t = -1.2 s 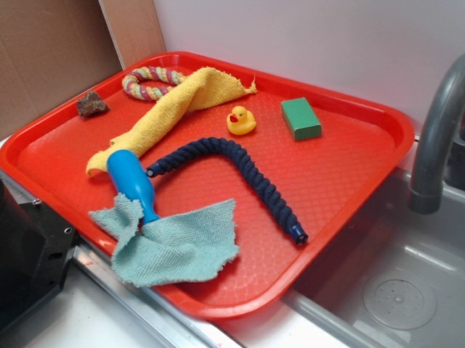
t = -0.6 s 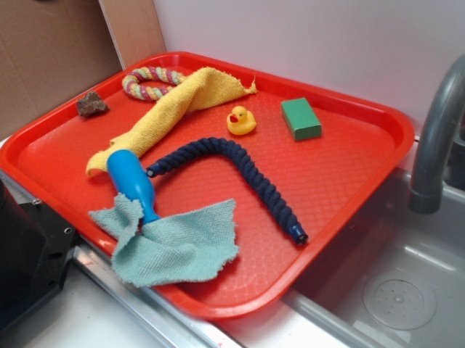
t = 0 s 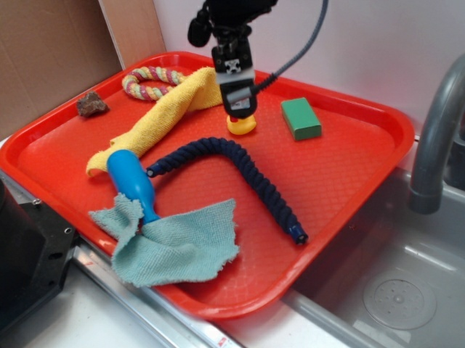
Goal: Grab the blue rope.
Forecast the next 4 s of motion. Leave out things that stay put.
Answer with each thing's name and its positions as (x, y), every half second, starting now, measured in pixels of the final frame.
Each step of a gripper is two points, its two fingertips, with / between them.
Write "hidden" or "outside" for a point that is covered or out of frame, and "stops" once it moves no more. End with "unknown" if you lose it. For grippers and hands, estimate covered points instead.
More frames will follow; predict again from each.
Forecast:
dark blue rope: (242, 162) (242, 162) (242, 162) (242, 163) (239, 163) (234, 163) (232, 165) stops
robot's right gripper: (252, 73)/(256, 107) (254, 73)/(258, 107) (252, 123)/(246, 161) (212, 142)/(219, 174) (204, 152)/(211, 185) (168, 126)/(175, 158) (185, 105)/(194, 135) (202, 155)/(208, 184) (201, 162)/(205, 176)

